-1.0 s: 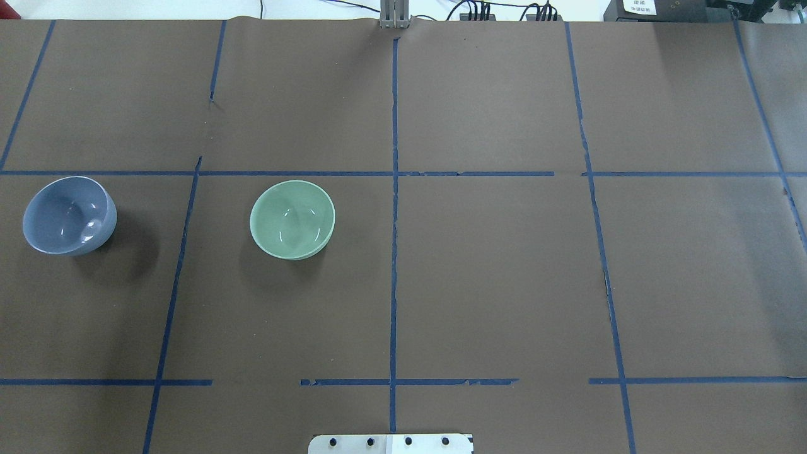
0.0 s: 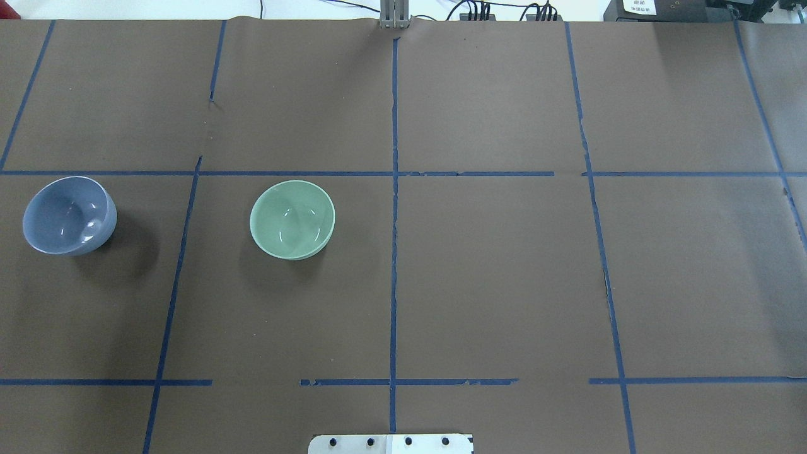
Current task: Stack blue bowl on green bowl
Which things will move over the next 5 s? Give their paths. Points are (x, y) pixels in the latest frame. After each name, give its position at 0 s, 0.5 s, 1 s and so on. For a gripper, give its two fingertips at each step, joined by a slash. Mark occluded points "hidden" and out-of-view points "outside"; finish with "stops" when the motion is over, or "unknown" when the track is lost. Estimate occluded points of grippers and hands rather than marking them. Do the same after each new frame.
blue bowl: (69, 216) (69, 216) (69, 216) (69, 216) (74, 214) (124, 167) (226, 173) (280, 195) (286, 211) (288, 218) (291, 219)
robot's left gripper: outside outside (4, 208)/(50, 206) (31, 213)/(52, 212) (39, 212)/(41, 212) (66, 184)/(68, 184) (186, 184)/(188, 183) (242, 219)/(244, 218) (246, 232)/(248, 232) (247, 236)/(249, 235) (252, 239)/(254, 238)

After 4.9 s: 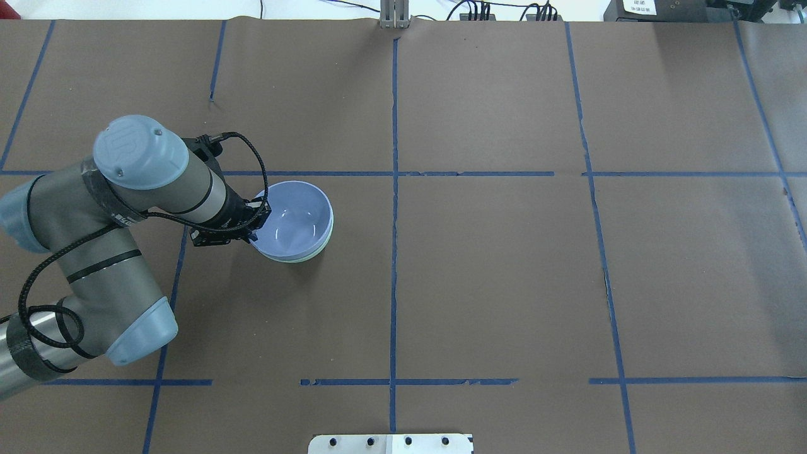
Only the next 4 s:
robot's left gripper: (251, 239)/(253, 238) (242, 243)/(266, 233) (197, 215)/(246, 197) (65, 181)/(119, 181) outside outside outside stops

